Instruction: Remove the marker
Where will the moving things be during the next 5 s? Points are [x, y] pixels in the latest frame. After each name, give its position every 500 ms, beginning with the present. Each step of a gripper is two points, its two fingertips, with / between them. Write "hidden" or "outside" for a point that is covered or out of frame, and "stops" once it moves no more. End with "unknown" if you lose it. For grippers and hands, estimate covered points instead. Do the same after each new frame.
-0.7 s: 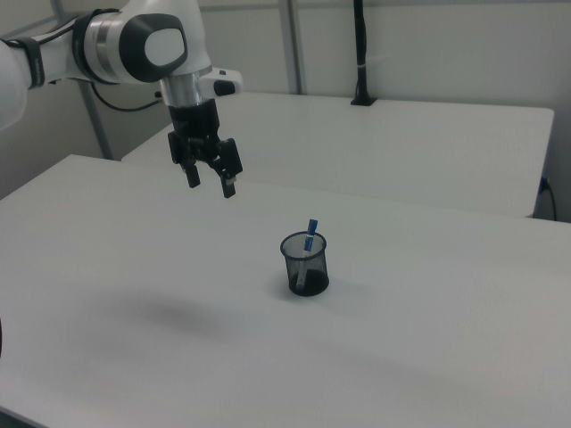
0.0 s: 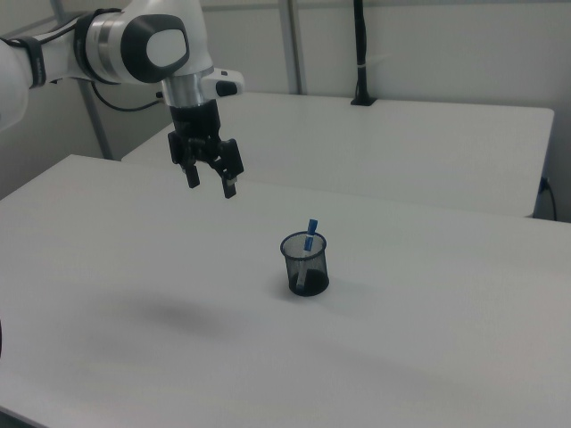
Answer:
blue and white marker: [307, 254] [307, 254] [307, 254] [307, 254] [307, 254] [307, 254] [307, 254] [307, 254] [308, 254] [303, 230] [293, 189]
gripper: [231, 196]/[198, 187] [238, 193]/[204, 184] [282, 199]/[249, 191] [313, 213]/[286, 205] [328, 221]/[306, 216] [330, 222]/[314, 218] [329, 222]/[311, 217] [326, 223]/[307, 219] [321, 225]/[313, 223] [323, 210]/[317, 209] [302, 148]/[296, 147]

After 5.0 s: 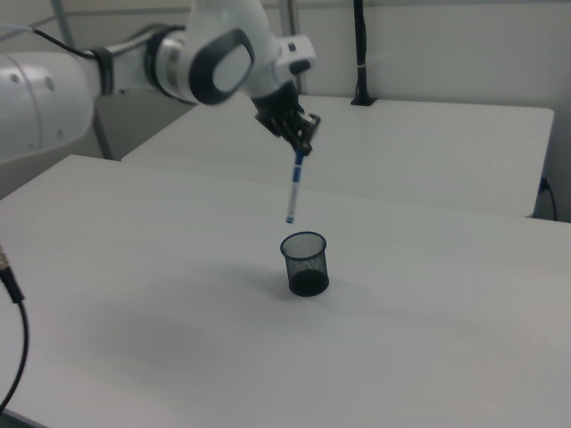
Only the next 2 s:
blue and white marker: [295, 185] [273, 232] [251, 278] [230, 317] [215, 323]
gripper: [308, 152]/[301, 150] [229, 193]/[222, 191] [237, 278]/[230, 278] [251, 286]/[243, 286] [264, 289]/[244, 289]

